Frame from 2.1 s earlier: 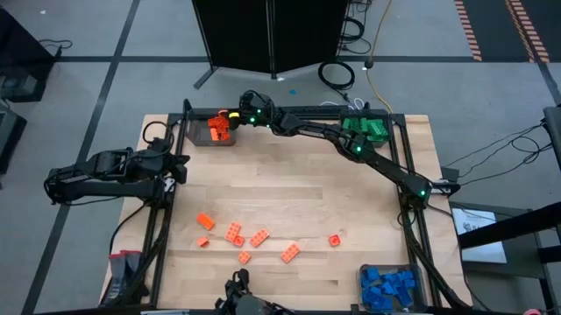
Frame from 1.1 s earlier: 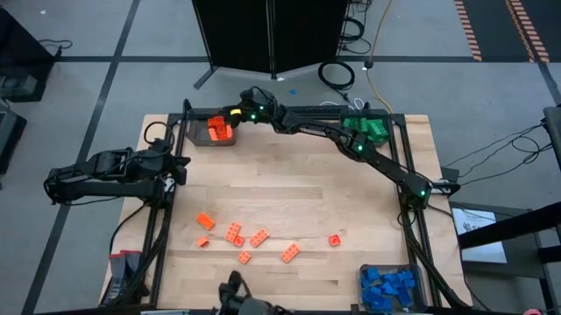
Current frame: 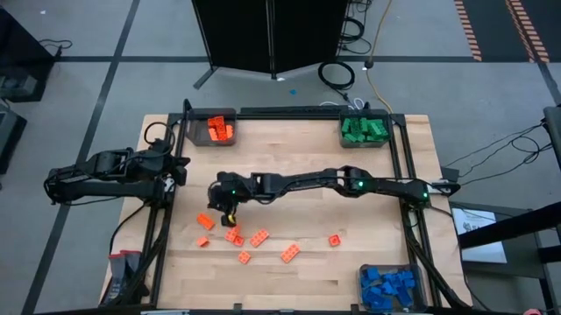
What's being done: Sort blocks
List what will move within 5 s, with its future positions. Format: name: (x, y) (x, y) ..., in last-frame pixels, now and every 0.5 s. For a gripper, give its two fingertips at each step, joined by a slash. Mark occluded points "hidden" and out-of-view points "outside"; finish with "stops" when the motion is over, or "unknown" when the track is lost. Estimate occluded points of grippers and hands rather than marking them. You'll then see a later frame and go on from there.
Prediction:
long orange block: (205, 221) (205, 221) (205, 221) (205, 221) (205, 221) (208, 220) (241, 204) (313, 172) (329, 165) stops
robot's left gripper: (189, 160)/(189, 160) (191, 166)/(191, 166) (188, 182)/(188, 182) (199, 201)/(199, 201) (192, 220)/(192, 220) (201, 222)/(201, 222) (224, 210)/(224, 210) (247, 198)/(247, 198) (244, 188)/(244, 188) stops
robot's right gripper: (207, 205)/(207, 203) (203, 211)/(203, 211) (223, 194)/(223, 194) (268, 158)/(268, 158) (290, 136)/(290, 136) (291, 138)/(291, 138) (290, 141)/(290, 141) (302, 139)/(302, 139) (332, 142)/(332, 142) (326, 171)/(328, 161) (324, 174)/(325, 160)

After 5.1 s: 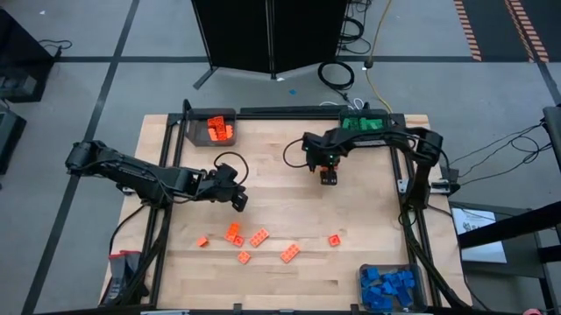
long orange block: (329, 165) (328, 166) (273, 131) (231, 111) (223, 115) (224, 121) (224, 127) (221, 131) stops
robot's left gripper: (245, 188)/(245, 188) (244, 187)/(244, 187) (232, 165)/(232, 165) (218, 155)/(218, 155) (216, 156)/(216, 156) (216, 156)/(216, 156) (216, 156)/(216, 156) (217, 162)/(217, 162) (215, 171)/(215, 171) (209, 173)/(209, 173) (197, 165)/(197, 165)
robot's right gripper: (326, 175)/(326, 161) (326, 170)/(327, 165) (273, 139)/(275, 134) (215, 112)/(217, 107) (219, 117)/(223, 114) (223, 119)/(227, 117) (222, 114)/(230, 111) (218, 133)/(217, 128) (243, 208)/(237, 199) (234, 222)/(223, 211) (232, 227)/(221, 216)

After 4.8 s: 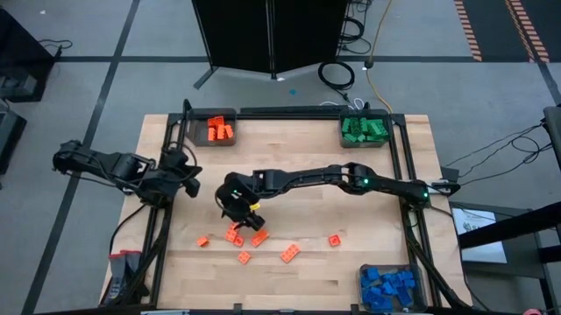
long orange block: (232, 232) (232, 232) (231, 233) (224, 228) (223, 228) (223, 198) (223, 168) (223, 128) (220, 106) (224, 115) (225, 122)
robot's right gripper: (233, 228)/(222, 217) (233, 227)/(222, 217) (235, 230)/(224, 220) (237, 233)/(226, 223) (226, 232)/(218, 222) (225, 229)/(222, 225) (225, 199)/(224, 195) (222, 133)/(223, 129) (220, 109)/(222, 106) (225, 109)/(229, 107) (218, 116)/(221, 112)

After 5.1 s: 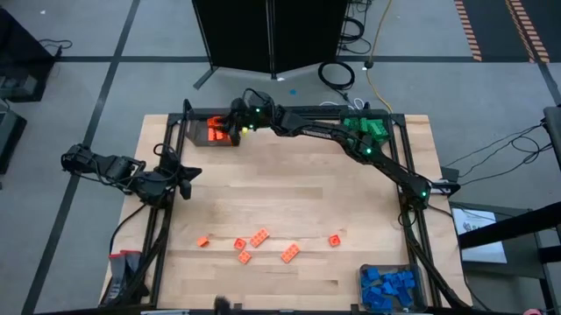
small orange block: (202, 242) (202, 242) (202, 242) (202, 242) (202, 242) (202, 242) (209, 242) (223, 244) (228, 245) (229, 245) (238, 249)
robot's left gripper: (201, 170)/(201, 170) (201, 171)/(201, 171) (201, 177)/(201, 177) (202, 184)/(202, 184) (202, 203)/(202, 203) (192, 232)/(192, 232) (194, 242)/(194, 242) (243, 225)/(243, 225) (225, 214)/(225, 214) (212, 243)/(212, 243) (237, 235)/(237, 235)
robot's right gripper: (213, 125)/(215, 119) (213, 214)/(210, 207) (203, 231)/(199, 223) (201, 228)/(199, 216) (243, 203)/(240, 196) (276, 193)/(275, 193) (279, 180)/(279, 179) (286, 170)/(286, 170) (289, 165)/(289, 165) (289, 165)/(289, 165) (300, 170)/(300, 170)

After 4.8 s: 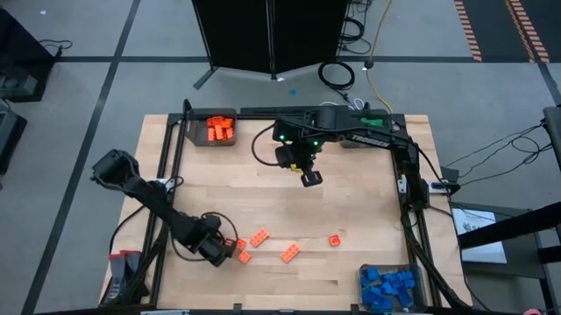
small orange block: (230, 244) (251, 258) (272, 271) (293, 284) stops
red-orange square block: (240, 244) (256, 230) (271, 216) (287, 201) (287, 201) (287, 201) (279, 190) (239, 147) (210, 112) (221, 113) (228, 112)
long orange block: (259, 237) (266, 235) (273, 232) (280, 229) stops
robot's left gripper: (220, 243)/(220, 243) (265, 218)/(265, 218) (256, 183)/(256, 183) (228, 176)/(228, 176) (217, 173)/(217, 173) (212, 172)/(212, 172) (210, 171)/(210, 171) (201, 160)/(201, 160) (199, 158)/(199, 158) stops
robot's right gripper: (292, 170)/(292, 170) (304, 163)/(304, 163) (327, 179)/(327, 179) (296, 189)/(295, 184) (282, 211)/(277, 192) (287, 205)/(282, 189) (285, 198)/(284, 193) (236, 156)/(236, 150) (210, 114)/(213, 111) (222, 108)/(226, 107) (228, 109)/(231, 109)

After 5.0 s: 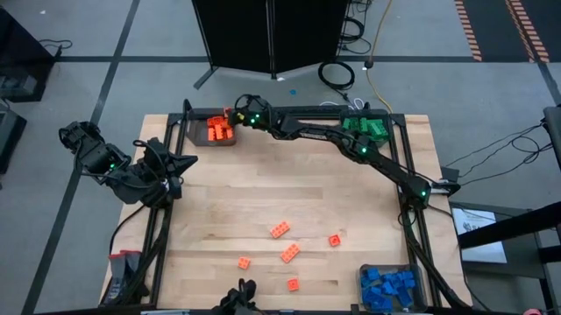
red-orange square block: (228, 112) (228, 118) (226, 131) stops
long orange block: (280, 229) (280, 229) (280, 229) (280, 229) (280, 229) (280, 229) (280, 229) (280, 229) (280, 228) (278, 225) (239, 183)
robot's left gripper: (198, 157)/(198, 157) (198, 157)/(198, 157) (198, 158)/(198, 158) (198, 159)/(198, 159) (198, 160)/(198, 160) (202, 164)/(202, 164) (203, 165)/(203, 165) (205, 168)/(205, 168) (205, 168)/(205, 168) (203, 176)/(203, 176) (199, 175)/(199, 175)
robot's right gripper: (228, 109)/(231, 109) (226, 116)/(230, 116) (225, 114)/(232, 115) (214, 142)/(214, 138) (282, 213)/(279, 208) (295, 222)/(293, 219) (291, 221)/(288, 213) (281, 236)/(273, 219) (282, 238)/(274, 223) (278, 225)/(276, 219) (242, 197)/(241, 190)

